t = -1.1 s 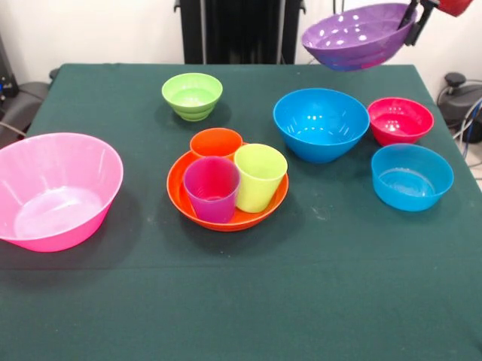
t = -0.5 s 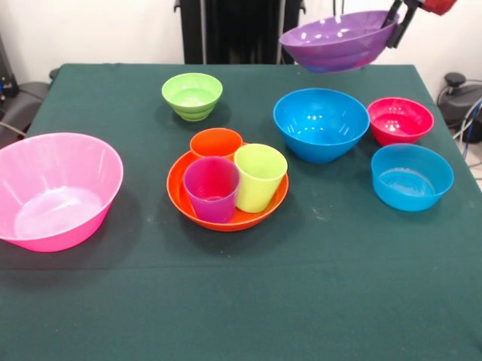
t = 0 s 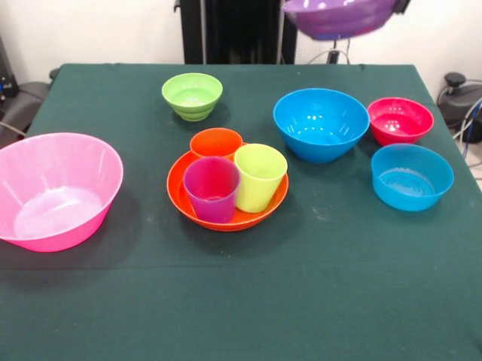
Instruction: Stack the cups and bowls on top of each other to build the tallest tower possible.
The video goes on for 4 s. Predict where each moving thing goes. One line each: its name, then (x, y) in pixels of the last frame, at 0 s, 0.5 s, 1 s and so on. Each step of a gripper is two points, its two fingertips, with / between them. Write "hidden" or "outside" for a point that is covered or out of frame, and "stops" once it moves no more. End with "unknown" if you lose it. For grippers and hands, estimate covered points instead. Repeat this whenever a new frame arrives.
purple bowl: (341, 10) (337, 1) (290, 35) (238, 93) (225, 108) (232, 87) (234, 98) (230, 113) (239, 114)
gripper: (396, 7)/(396, 7) outside (341, 42)/(341, 42) (286, 113)/(286, 113) (270, 138)/(270, 138) (277, 123)/(277, 123) (280, 134)/(280, 134) (279, 151)/(279, 151) (286, 151)/(286, 151)

